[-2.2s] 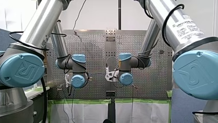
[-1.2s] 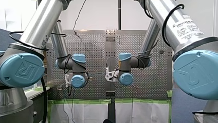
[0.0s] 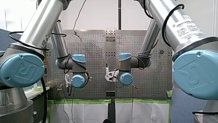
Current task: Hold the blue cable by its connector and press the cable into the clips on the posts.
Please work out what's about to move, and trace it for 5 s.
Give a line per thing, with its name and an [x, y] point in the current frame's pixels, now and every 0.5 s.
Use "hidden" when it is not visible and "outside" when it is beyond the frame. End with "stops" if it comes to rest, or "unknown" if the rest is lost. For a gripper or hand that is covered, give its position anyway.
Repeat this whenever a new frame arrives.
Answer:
blue cable: [74, 94] [74, 94] [74, 94] [73, 95] [69, 98] [68, 100] [68, 97] [69, 94] [72, 90] [73, 86] [72, 82]
robot's left gripper: [86, 75] [86, 75] [86, 75] [86, 75] [83, 82] [81, 87] [80, 83] [80, 76] [81, 67] [80, 56] [77, 44]
robot's right gripper: [116, 73] [116, 73] [115, 74] [113, 83] [113, 84] [113, 84] [110, 76] [108, 67] [107, 54] [108, 44] [107, 48]

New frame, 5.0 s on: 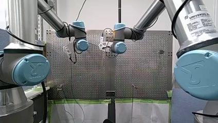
blue cable: [72, 82] [74, 79] [71, 75] [66, 75] [66, 75] [69, 74] [70, 72] [70, 71] stops
robot's left gripper: [77, 44] [73, 33] [68, 28] [66, 34] [66, 33] [69, 34] [69, 33] [69, 33] [69, 36] [68, 36] [67, 34]
robot's right gripper: [107, 48] [106, 43] [102, 37] [99, 31] [98, 36] [98, 33] [98, 34] [100, 34] [102, 34] stops

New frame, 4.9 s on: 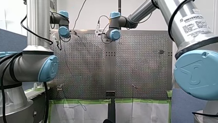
blue cable: [69, 70] [69, 69] [69, 69] [70, 69] [70, 70] [71, 69] [69, 69] [68, 68] [66, 68] [65, 68] [65, 70]
robot's left gripper: [67, 35] [67, 36] [67, 37] [68, 36] [68, 37] [67, 38] [66, 39] [63, 34] [61, 33] [60, 30] [59, 30]
robot's right gripper: [102, 34] [105, 35] [105, 36] [105, 36] [105, 36] [105, 36] [104, 32] [101, 27] [98, 22] [94, 17] [91, 17]

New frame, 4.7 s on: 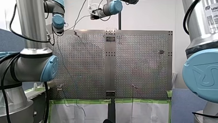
blue cable: [66, 68] [64, 71] [70, 71] [72, 71] [71, 70] [71, 71] [73, 71] [72, 71] [72, 72] [73, 74] [74, 77]
robot's left gripper: [59, 30] [62, 31] [69, 34] [71, 32] [69, 32] [71, 32] [73, 31] [73, 32] [73, 32] [75, 35] [80, 39]
robot's right gripper: [92, 15] [93, 17] [99, 19] [105, 22] [106, 22] [106, 22] [106, 22] [105, 23] [105, 23] [105, 23] [104, 30]

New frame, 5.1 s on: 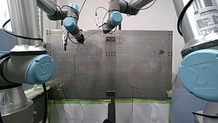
blue cable: [75, 78] [91, 82] [90, 84] [91, 82] [92, 82] [91, 82] [90, 82] [83, 81] [78, 79] [72, 76] [69, 74]
robot's left gripper: [82, 41] [93, 41] [100, 43] [96, 46] [97, 43] [99, 45] [95, 47] [93, 47] [84, 41] [75, 35] [68, 33]
robot's right gripper: [104, 30] [105, 34] [105, 35] [105, 35] [105, 35] [104, 35] [104, 35] [104, 35] [104, 34] [101, 34] [98, 31]

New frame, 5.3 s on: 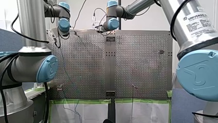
blue cable: [67, 73] [67, 72] [67, 70] [68, 70] [69, 70] [70, 70] [70, 70] [71, 70] [72, 70] [73, 71] [74, 71]
robot's left gripper: [65, 33] [65, 32] [65, 34] [66, 35] [67, 33] [67, 34] [68, 35] [69, 37] [69, 37] [69, 38] [72, 36]
robot's right gripper: [98, 30] [98, 31] [99, 31] [99, 31] [101, 31] [103, 32] [105, 34] stops

